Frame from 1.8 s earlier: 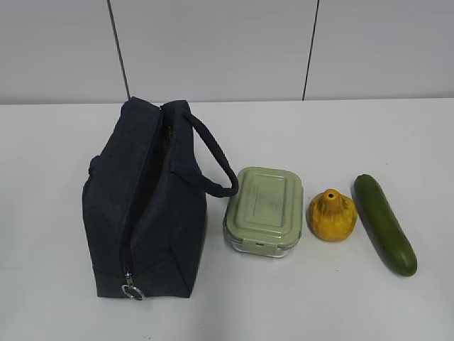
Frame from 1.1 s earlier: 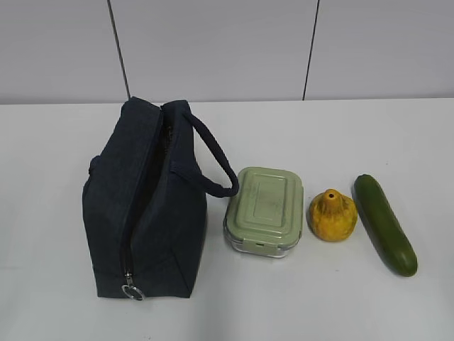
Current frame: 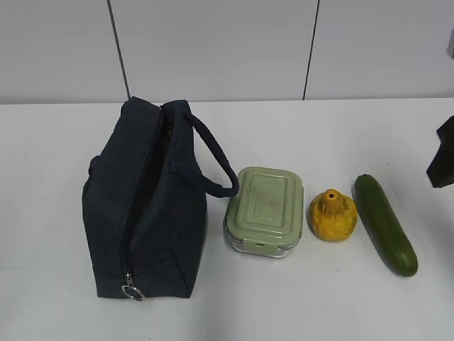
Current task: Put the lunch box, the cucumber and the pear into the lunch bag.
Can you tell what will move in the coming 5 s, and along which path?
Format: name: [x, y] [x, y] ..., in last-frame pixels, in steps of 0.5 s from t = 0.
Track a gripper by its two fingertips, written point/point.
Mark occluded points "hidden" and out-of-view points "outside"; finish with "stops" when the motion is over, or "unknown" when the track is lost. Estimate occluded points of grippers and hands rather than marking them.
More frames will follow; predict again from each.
green cucumber: [385, 225] [385, 225] [385, 225] [388, 226] [392, 226] [396, 220] [398, 193] [398, 178] [397, 175] [395, 173] [393, 173]
robot's left gripper: outside outside outside outside outside outside outside outside outside [23, 198]/[44, 189] [78, 194]/[100, 192]
robot's right gripper: [431, 182]/outside [369, 212]/[404, 204] [366, 225]/[401, 218] [364, 235]/[398, 228] [373, 235]/[396, 230] [381, 230]/[404, 223] [381, 201]/[404, 195] [380, 185]/[404, 179] [380, 185]/[404, 179] [378, 182]/[401, 176] [376, 181]/[400, 175]

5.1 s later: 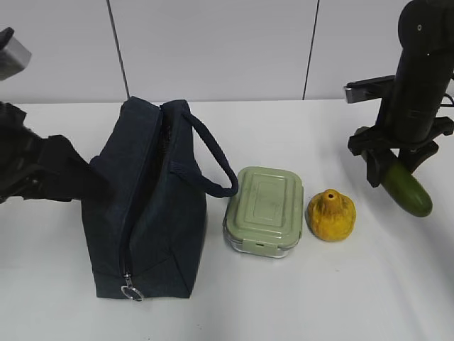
dark blue lunch bag: [145, 201] [145, 202] [146, 198] [147, 194] [147, 193] [148, 192] [151, 191] stops
green cucumber: [393, 173] [390, 170] [360, 146] [314, 127] [219, 111] [168, 106] [172, 114] [176, 122] [171, 149] [161, 187] [159, 191]
robot's left gripper: [83, 193]/[105, 191] [97, 205]/[109, 204] [111, 196]/[111, 196] [110, 184]/[110, 184] [110, 182]/[110, 182] [111, 179]/[111, 179] [114, 175]/[114, 175] [115, 172]/[115, 172] stops
robot's right gripper: [376, 181]/[400, 175] [374, 179]/[398, 173] [350, 150]/[373, 147] [295, 130]/[315, 134] [212, 91]/[229, 105] [107, 85]/[131, 104] [121, 99]/[145, 110] [156, 126]/[179, 128] [154, 130]/[182, 132] [150, 104]/[183, 107] [274, 110]/[307, 94]

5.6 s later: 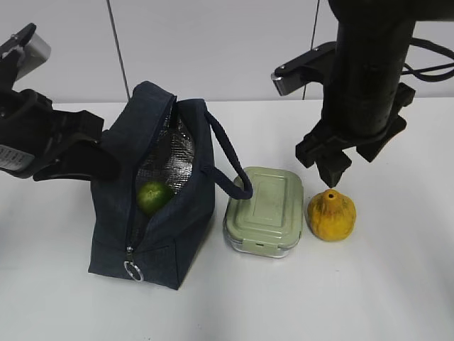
yellow pear: [331, 216] [331, 216] [331, 216] [332, 213] [331, 184] [307, 123] [204, 83] [171, 126] [176, 169] [170, 173] [167, 172]
robot's right gripper: [330, 182]/[362, 161] [324, 208]/[352, 186] [321, 213]/[344, 193] [328, 213]/[340, 201] [333, 183]/[347, 172] [311, 117]/[328, 109] [208, 68]/[225, 67] [176, 123]/[191, 121] [171, 130]/[197, 127] [184, 81]/[214, 75] [260, 135]/[288, 124]

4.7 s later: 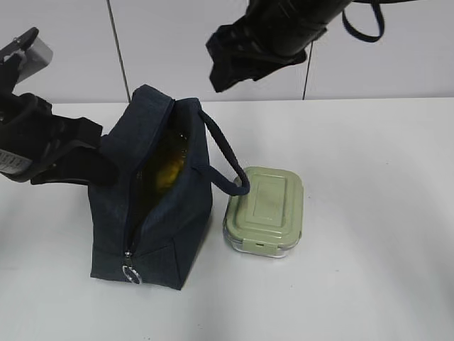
robot's left gripper: [115, 177]/[115, 177] [115, 177]/[115, 177] [114, 178]/[114, 178] [114, 179]/[114, 178] [114, 179]/[114, 179] [114, 180]/[114, 180] [114, 184]/[114, 184] [114, 186]/[114, 186] [114, 190]/[114, 190] [114, 193]/[114, 193] [114, 194]/[114, 194]
robot's right gripper: [224, 89]/[255, 80] [271, 160]/[299, 150] [302, 164]/[331, 158] [328, 145]/[355, 151] [297, 201]/[319, 208] [291, 186]/[312, 194] [286, 185]/[315, 197] [281, 214]/[310, 228] [275, 204]/[302, 216] [266, 213]/[289, 229] [265, 214]/[286, 227]

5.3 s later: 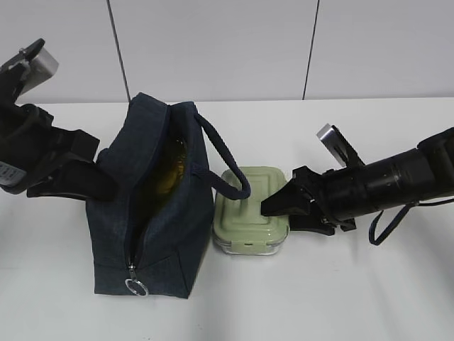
dark blue lunch bag: [150, 198] [150, 198] [150, 198] [150, 198] [149, 198] [149, 198] [149, 198] [149, 198] [154, 196] [163, 193] [164, 193]
green lunch box: [252, 210] [254, 206] [256, 203] [261, 193] [270, 175] [286, 166] [291, 122] [286, 75] [249, 69] [207, 74] [189, 82]
robot's left gripper: [114, 194]/[114, 194] [114, 194]/[114, 194] [114, 194]/[114, 194] [114, 194]/[114, 194] [113, 194]/[114, 194] [113, 194]/[114, 194] [113, 194]/[114, 194] [114, 191]/[114, 191] [123, 178]/[123, 178] [130, 171]/[130, 171] [130, 171]/[130, 171]
robot's right gripper: [265, 212]/[282, 224] [266, 213]/[280, 223] [269, 208]/[282, 218] [270, 201]/[282, 211] [276, 183]/[288, 193] [305, 171]/[316, 182] [308, 133]/[319, 144] [307, 84]/[315, 98] [269, 78]/[277, 95] [223, 83]/[235, 98] [197, 75]/[212, 89]

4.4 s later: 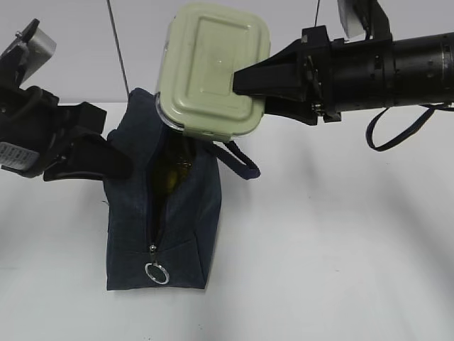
dark blue lunch bag: [162, 193] [164, 193] [164, 193] [165, 193] [168, 193] [170, 192] stops
green lunch box: [212, 72] [194, 80] [183, 99] [198, 154] [210, 166] [193, 160] [193, 191] [196, 202] stops
robot's left gripper: [129, 171]/[130, 171] [130, 171]/[130, 171] [129, 171]/[130, 171] [129, 165]/[129, 165] [130, 164]/[130, 164] [133, 163]/[133, 163] [133, 165]/[134, 165] [134, 166]/[134, 166] [134, 165]/[134, 165] stops
robot's right gripper: [235, 85]/[246, 100] [200, 72]/[214, 86] [203, 110]/[218, 121] [215, 159]/[232, 166] [227, 170]/[245, 176] [209, 163]/[228, 169] [191, 156]/[215, 164] [189, 126]/[216, 133] [245, 139]/[276, 140] [232, 172]/[261, 175] [246, 177]/[248, 177]

